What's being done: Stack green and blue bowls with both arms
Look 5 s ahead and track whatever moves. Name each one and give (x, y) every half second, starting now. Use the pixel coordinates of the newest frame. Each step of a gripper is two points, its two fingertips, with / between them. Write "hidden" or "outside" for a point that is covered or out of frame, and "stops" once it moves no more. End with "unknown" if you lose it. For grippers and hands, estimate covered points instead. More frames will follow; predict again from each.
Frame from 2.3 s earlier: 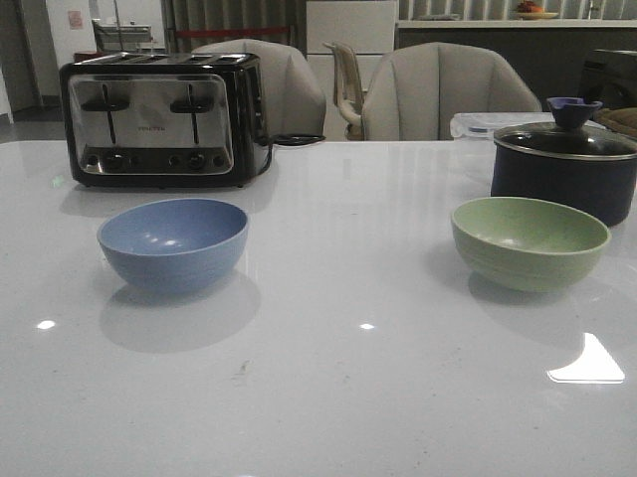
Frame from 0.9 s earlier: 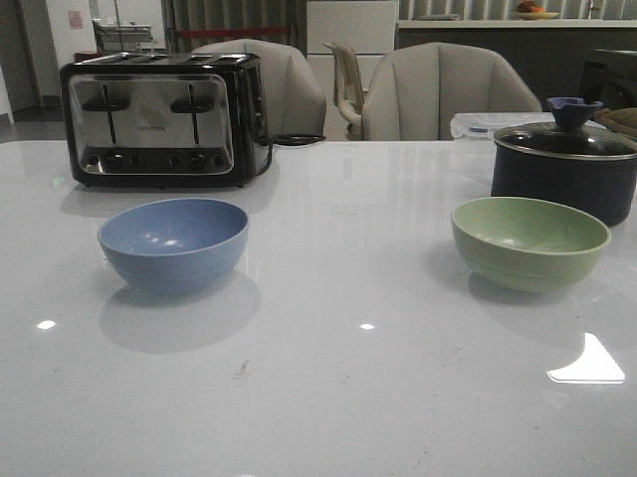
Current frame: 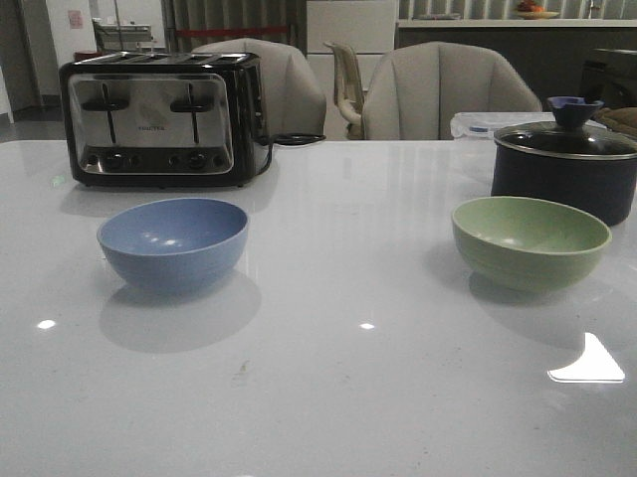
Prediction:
green bowl: (530, 243) (530, 243) (530, 243) (528, 243) (524, 216) (461, 218) (346, 291) (331, 309) stops
robot's right gripper: outside outside (578, 201)/outside (549, 259)/(600, 261) (564, 251)/(585, 251) (505, 175)/(527, 175) (385, 296)/(405, 295) (366, 304)/(410, 302) (409, 139)/(458, 140) outside outside

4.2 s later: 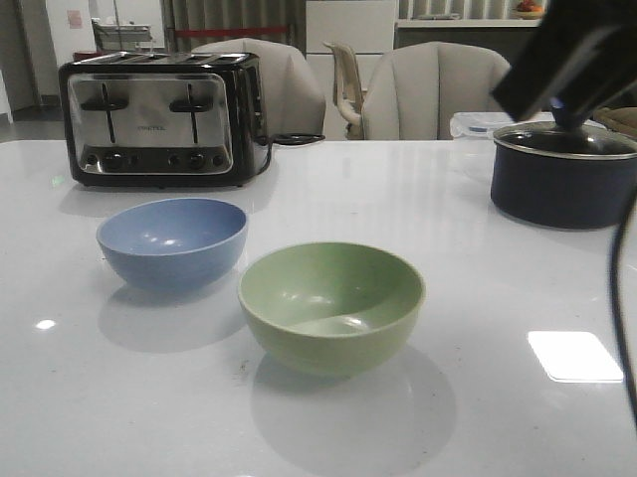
blue bowl: (173, 245) (173, 245) (173, 245) (173, 245) (181, 244) (184, 153) (258, 200) (333, 272) (331, 273) stops
robot's left gripper: outside outside outside/(11, 139) (82, 234)/(134, 237) (128, 253)/(143, 253) (116, 173)/(130, 173) (246, 167)/(259, 167) (280, 248)/(308, 254) (239, 92)/(291, 97) outside/(15, 34) outside
robot's right gripper: (496, 121)/(548, 115) outside outside stops

